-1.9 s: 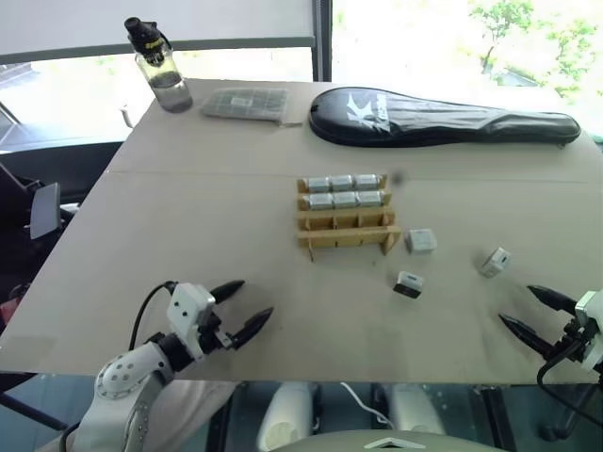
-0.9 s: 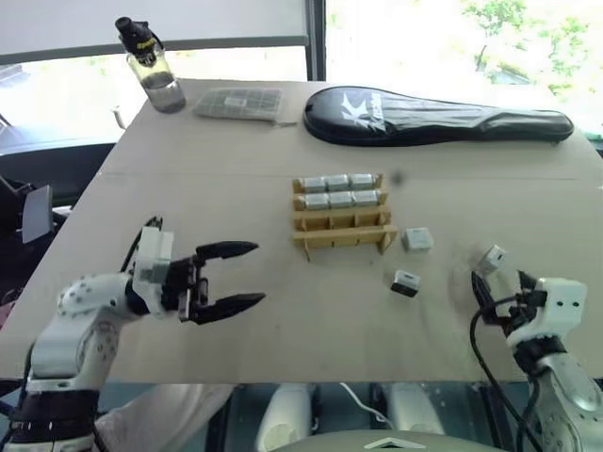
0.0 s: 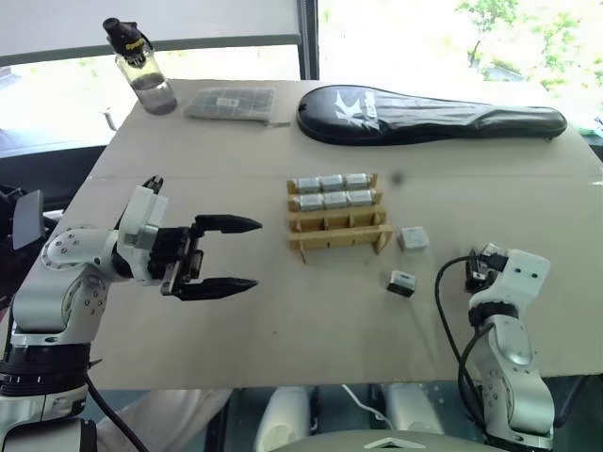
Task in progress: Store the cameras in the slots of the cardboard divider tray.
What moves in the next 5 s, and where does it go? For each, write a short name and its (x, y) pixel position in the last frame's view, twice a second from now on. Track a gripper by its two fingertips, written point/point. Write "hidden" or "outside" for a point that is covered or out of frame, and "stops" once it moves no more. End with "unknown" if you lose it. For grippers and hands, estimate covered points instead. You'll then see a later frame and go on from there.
small silver camera: (488, 258) (463, 221) (358, 209) (305, 214) (303, 219) (303, 222) stops
left gripper: (263, 226)/(258, 282) (262, 225)/(258, 281) (229, 229)/(239, 276) (203, 235)/(224, 276) (197, 235)/(221, 276) (200, 232)/(224, 273) (205, 229)/(228, 270) (207, 228)/(231, 269) stops
right gripper: (472, 250)/(502, 254) (452, 213)/(471, 211) (345, 212)/(357, 197) (294, 223)/(303, 202) (293, 228)/(302, 207) (296, 230)/(302, 205) (301, 234)/(302, 202) (305, 237)/(301, 198) (309, 239)/(302, 200) (297, 234)/(301, 213) (318, 219)/(325, 211)

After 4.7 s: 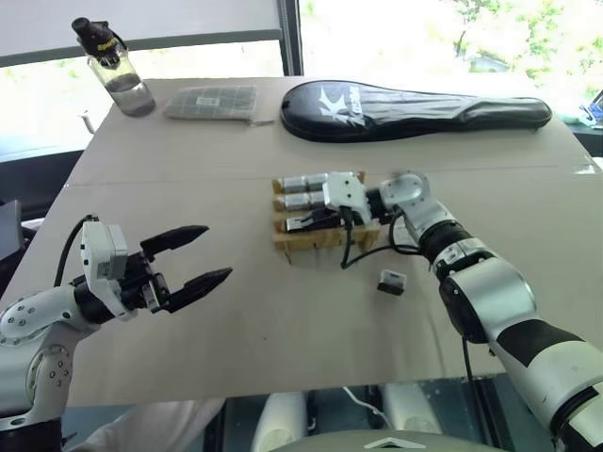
small silver camera: (299, 225) (303, 224) (304, 222) (308, 222) stops
small silver camera: (392, 282) (397, 284) (397, 282) (399, 281) (400, 280) (356, 212) (335, 205) (337, 216) stops
small silver camera: (404, 236) (408, 238) (408, 236) (411, 237) stops
left gripper: (209, 227)/(233, 268) (209, 232)/(233, 273) (221, 228)/(241, 269) (229, 237)/(238, 286) (237, 252)/(234, 310) (237, 254)/(229, 314) (224, 231)/(230, 283) (220, 224)/(230, 276) (222, 223)/(231, 275) (229, 222)/(237, 275) (251, 214)/(253, 270)
right gripper: (288, 231)/(301, 220) (338, 211)/(341, 205) (394, 267)/(406, 240) (385, 285)/(407, 254) (387, 284)/(406, 268) (342, 217)/(359, 200) (324, 213)/(335, 193) (331, 224)/(337, 205) (343, 224)/(347, 196) (369, 224)/(376, 184) (390, 236)/(416, 224)

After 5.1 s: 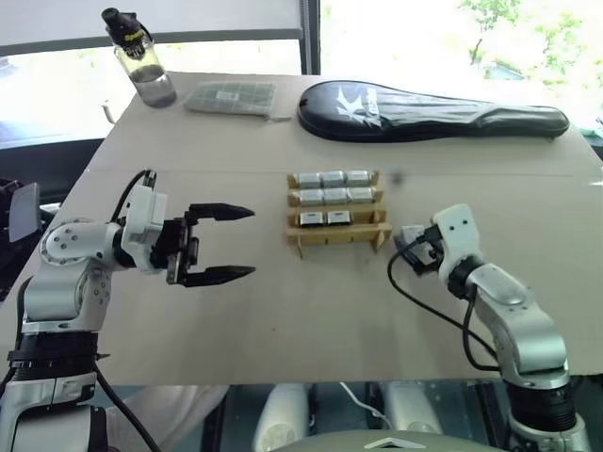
small silver camera: (414, 237) (412, 237) (412, 234) (405, 216) (365, 208) (343, 215) (338, 214) (337, 213) (339, 211) (351, 208) (363, 205)
left gripper: (255, 213)/(256, 269) (260, 208)/(257, 264) (263, 209)/(259, 264) (275, 198)/(270, 248) (314, 181)/(314, 217) (334, 188)/(334, 214) (335, 198)/(336, 211) (334, 199)/(334, 220) (339, 194)/(341, 212) (352, 192)/(354, 209) (365, 190)/(368, 206)
right gripper: (395, 238)/(424, 232) (395, 244)/(426, 237) (398, 237)/(425, 234) (393, 223)/(415, 212) (361, 224)/(365, 192) (343, 231)/(339, 198) (340, 231)/(334, 198) (340, 230)/(332, 196) (344, 229)/(340, 194) (368, 228)/(381, 188) (392, 226)/(422, 183)

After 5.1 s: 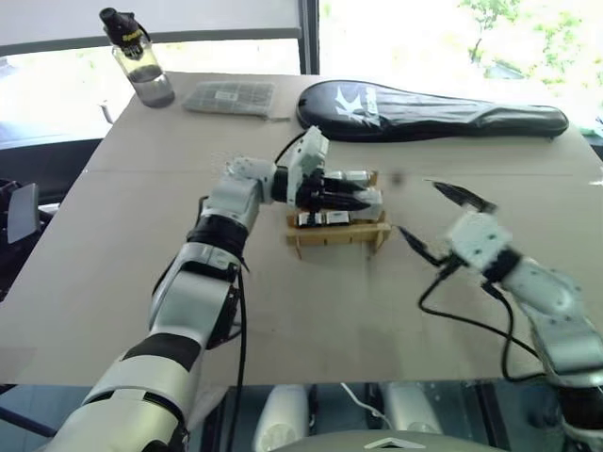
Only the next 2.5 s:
small silver camera: (366, 204) (368, 208) (373, 212) (372, 216) (368, 218) (364, 218)
left gripper: (367, 189)/(370, 205) (369, 194)/(372, 210) (372, 199)/(376, 215) (369, 200)/(374, 219) (360, 188)/(363, 220) (328, 184)/(334, 223)
right gripper: (397, 226)/(431, 182) (445, 266)/(477, 236) (449, 295)/(478, 264) (449, 300)/(480, 270) (446, 300)/(477, 268) (448, 305)/(478, 272)

